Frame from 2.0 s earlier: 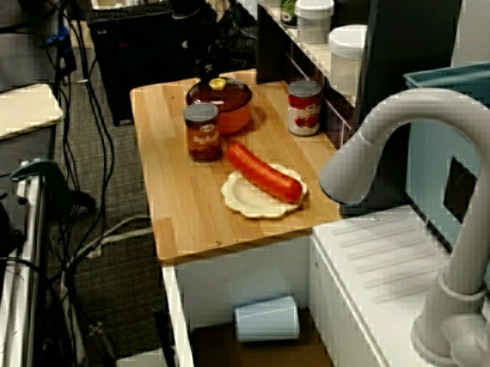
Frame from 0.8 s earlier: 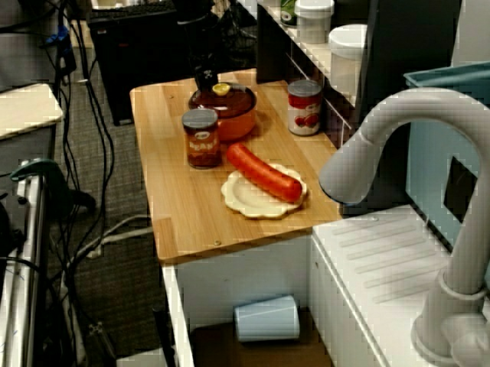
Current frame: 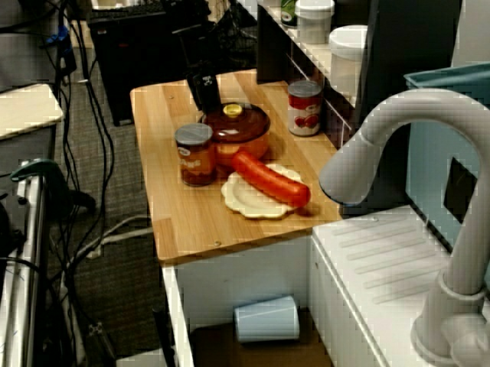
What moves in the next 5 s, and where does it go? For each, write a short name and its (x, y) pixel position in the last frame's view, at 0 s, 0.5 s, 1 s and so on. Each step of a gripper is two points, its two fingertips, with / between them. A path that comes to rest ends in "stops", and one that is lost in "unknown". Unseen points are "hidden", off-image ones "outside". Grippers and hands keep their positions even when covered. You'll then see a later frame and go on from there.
black robot gripper: (210, 112)/(213, 107) (204, 108)/(207, 104) (196, 92)/(199, 87) (197, 97)/(201, 93) (205, 109)/(208, 102) (213, 115)/(216, 105) (202, 115)/(207, 96) (176, 102)/(186, 84) (162, 109)/(174, 91) (156, 129)/(169, 108) (152, 144)/(168, 122)

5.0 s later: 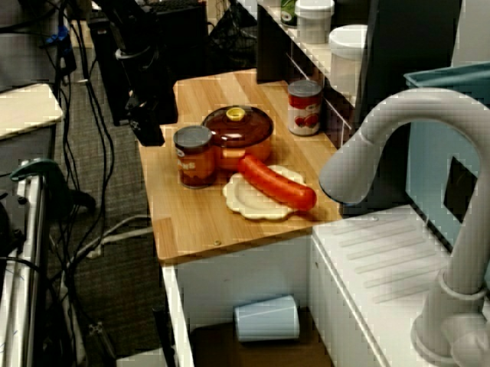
orange can of beans: (195, 157) (196, 157) (201, 160) (205, 173) (208, 186) (208, 190) (208, 190) (208, 190) (208, 190) (212, 194) (219, 199)
black robot gripper: (152, 144)/(168, 122) (159, 162)/(173, 139) (172, 174)/(186, 151) (177, 189)/(192, 165) (174, 199)/(190, 176) (167, 201)/(184, 179) (162, 196)/(180, 176) (162, 191)/(180, 171) (161, 200)/(180, 180) (165, 212)/(183, 193) (171, 218)/(190, 200)

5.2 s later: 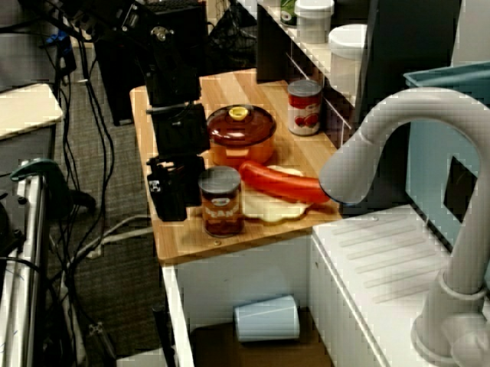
orange can of beans: (221, 201) (222, 203) (222, 203) (228, 206) (236, 210) (240, 213) (245, 214) (252, 219) (326, 365) (317, 365) (312, 365)
light blue cup: (266, 320) (266, 320) (266, 320) (266, 320) (266, 320) (266, 320) (266, 320) (266, 320) (276, 332) (276, 326) (276, 323)
black robot gripper: (174, 220)/(192, 203) (169, 231)/(190, 212) (170, 226)/(191, 206) (181, 219)/(200, 200) (190, 223)/(208, 205) (188, 236)/(208, 221) (195, 241)/(216, 229) (202, 232)/(223, 223) (205, 236)/(230, 231) (200, 212)/(225, 206) (203, 191)/(228, 181)

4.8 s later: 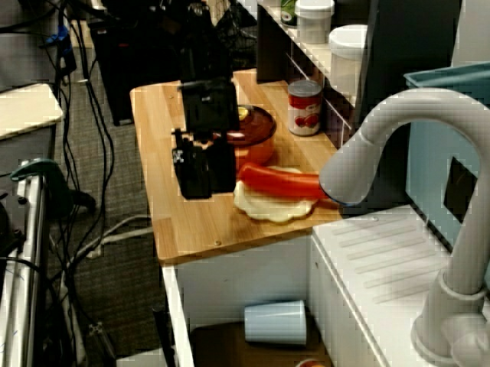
red toy sausage: (287, 183) (287, 183) (287, 183) (287, 183) (287, 183) (287, 183) (287, 183) (287, 183) (288, 183) (282, 183) (264, 141)
black robot gripper: (198, 197)/(223, 191) (212, 182)/(236, 166) (225, 178)/(246, 157) (242, 184)/(258, 159) (252, 184)/(267, 158) (263, 167)/(277, 140) (273, 183)/(284, 157) (274, 191)/(286, 165) (274, 192)/(284, 170) (269, 191)/(278, 170) (250, 149)/(258, 129)

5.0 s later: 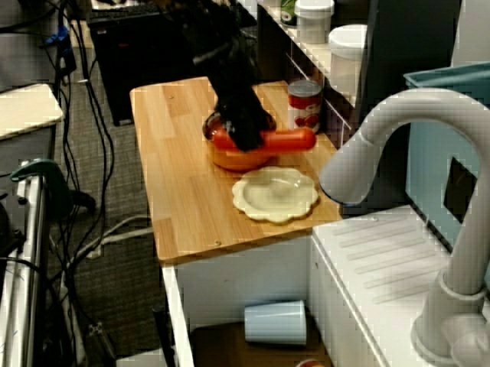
red toy sausage: (264, 141) (239, 116) (214, 92) (198, 83) (194, 94) (194, 94) (193, 100) stops
black robot gripper: (250, 149)/(258, 129) (226, 124)/(234, 105) (203, 98)/(210, 81) (190, 90)/(195, 74) (188, 103)/(193, 86) (188, 103)/(192, 86) (192, 104)/(195, 86) (198, 101)/(202, 82) (210, 93)/(215, 77) (225, 110)/(232, 91) (231, 121)/(240, 101)

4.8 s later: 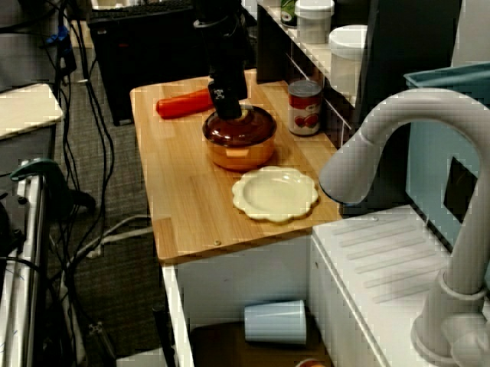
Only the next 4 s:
dark pot lid with yellow knob: (240, 125) (240, 125) (240, 125) (240, 125) (240, 125) (236, 124) (230, 124) (219, 107) (195, 99)
black robot gripper: (230, 119)/(238, 99) (233, 123)/(242, 103) (235, 122)/(244, 101) (237, 122)/(244, 104) (238, 123)/(243, 109) (235, 122)/(239, 110) (229, 119)/(234, 107) (218, 101)/(222, 91) (194, 93)/(198, 83)

